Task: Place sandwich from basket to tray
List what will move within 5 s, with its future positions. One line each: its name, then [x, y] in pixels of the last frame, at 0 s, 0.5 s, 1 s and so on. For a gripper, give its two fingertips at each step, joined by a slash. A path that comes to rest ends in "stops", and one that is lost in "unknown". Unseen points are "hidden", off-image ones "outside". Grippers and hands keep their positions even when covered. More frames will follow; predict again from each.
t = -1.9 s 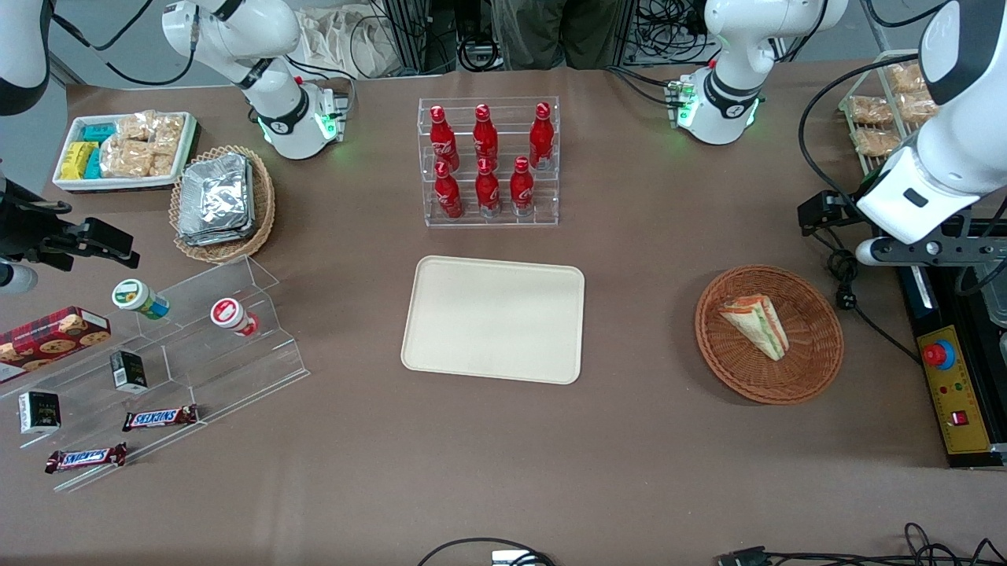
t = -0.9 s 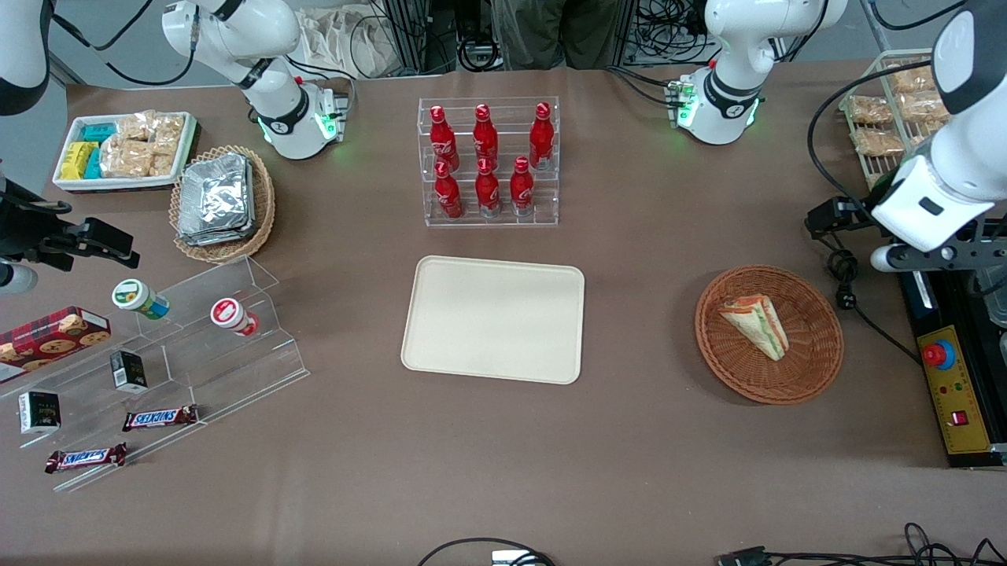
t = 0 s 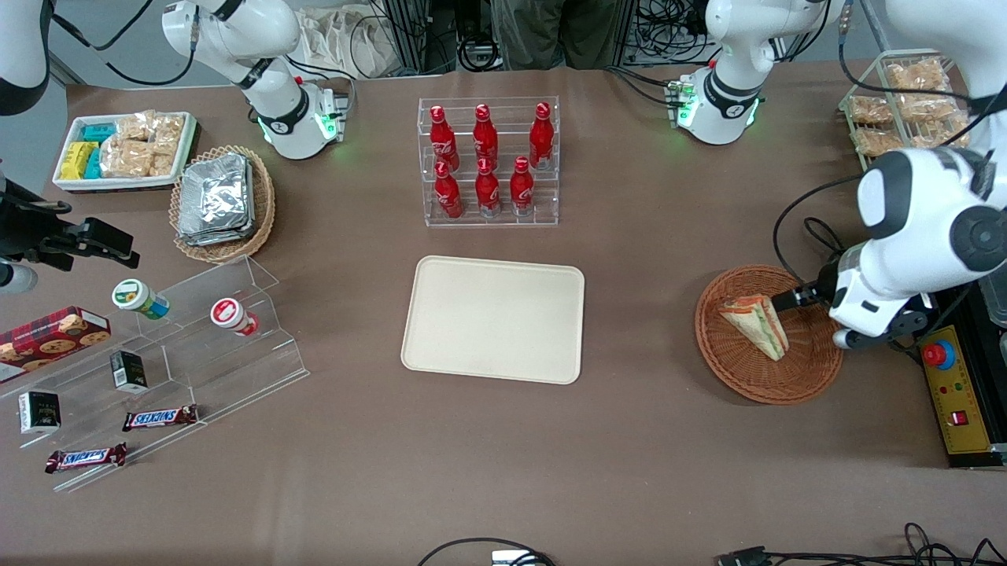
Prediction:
triangular sandwich: [757, 324] [757, 324] [757, 324] [756, 324] [753, 325] [742, 321] [704, 316] [635, 314] [579, 313] [559, 313] hidden
gripper: [778, 303]/[823, 289] [771, 322]/[810, 306] [758, 332]/[790, 308] [747, 335]/[778, 310] [740, 329]/[755, 318] [747, 325]/[755, 321] [699, 312]/[710, 310] [622, 307]/[631, 307] [577, 314]/[585, 314] [557, 307]/[565, 309] [551, 304]/[569, 307]

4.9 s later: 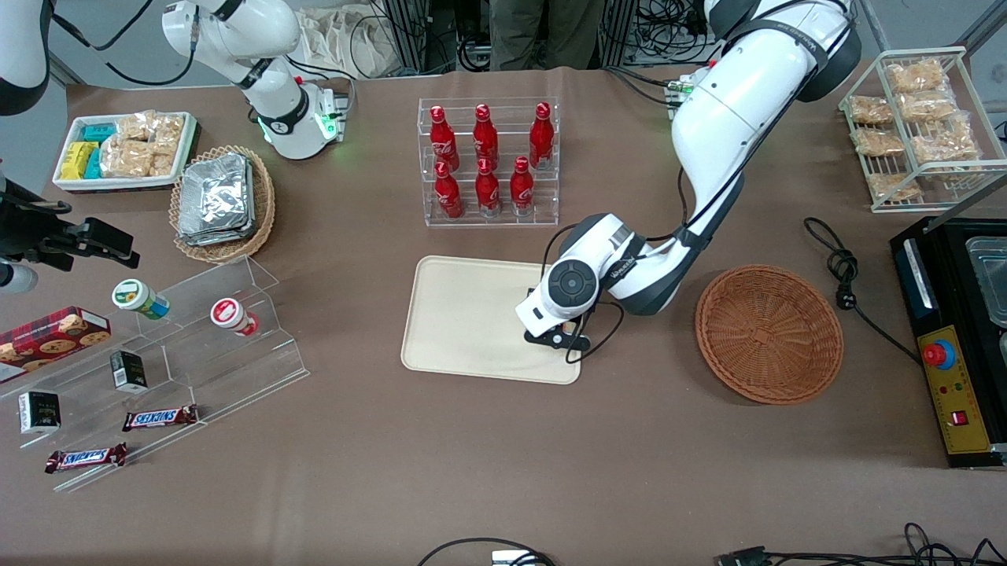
gripper: [552, 304]/[565, 306] [545, 315]/[586, 320] [594, 318]/[643, 317] [698, 282]/[758, 273] [819, 239]/[886, 232] [813, 232]/[878, 226] [807, 230]/[874, 224] [821, 232]/[887, 227] stops

